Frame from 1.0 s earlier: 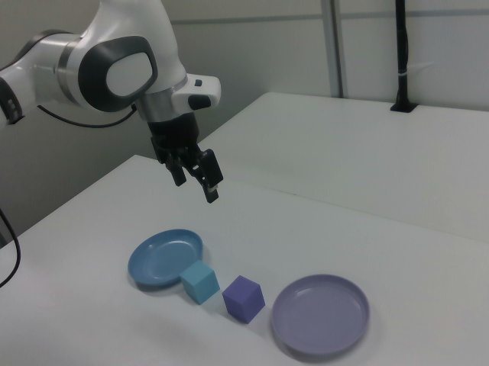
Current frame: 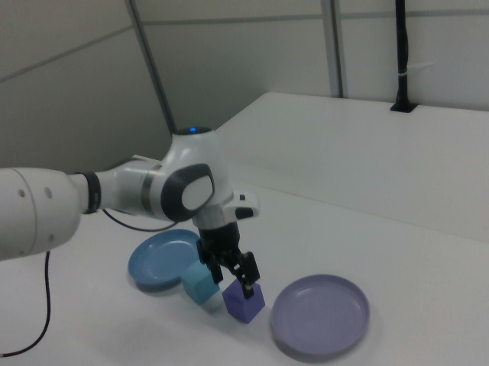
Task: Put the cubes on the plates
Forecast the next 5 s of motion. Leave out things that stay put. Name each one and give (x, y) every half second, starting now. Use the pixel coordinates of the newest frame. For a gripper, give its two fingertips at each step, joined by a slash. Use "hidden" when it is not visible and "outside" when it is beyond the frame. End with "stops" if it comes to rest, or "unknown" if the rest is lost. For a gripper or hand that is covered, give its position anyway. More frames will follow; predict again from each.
purple cube: (244, 299) (248, 296) (257, 295) (286, 300) (316, 306) (315, 303) stops
light blue cube: (199, 282) (199, 282) (199, 282) (199, 282) (199, 282) (201, 283) (202, 285) (203, 279) (202, 264) (192, 258) (178, 256)
gripper: (249, 296)/(221, 283) (260, 313)/(236, 302) (260, 293)/(242, 285) (304, 304)/(287, 292) (317, 309)/(295, 292) (270, 273)/(248, 254) (203, 276)/(181, 263) (218, 290)/(196, 279) (216, 279)/(201, 272) (174, 247)/(160, 241) (180, 258)/(165, 252)

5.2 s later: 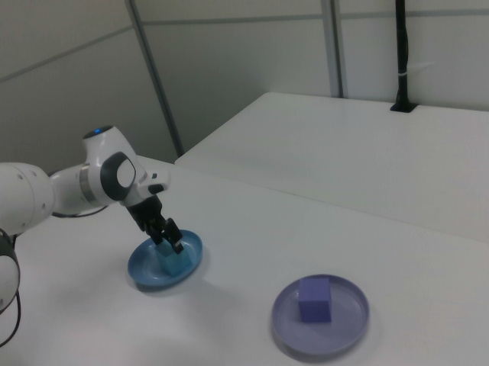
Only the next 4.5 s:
gripper: (180, 252)/(162, 244) (180, 229)/(161, 218) (193, 214)/(165, 199) (201, 215)/(173, 202) (210, 214)/(182, 202) (210, 211)/(182, 199) (210, 211)/(182, 199) (211, 213)/(182, 201) stops

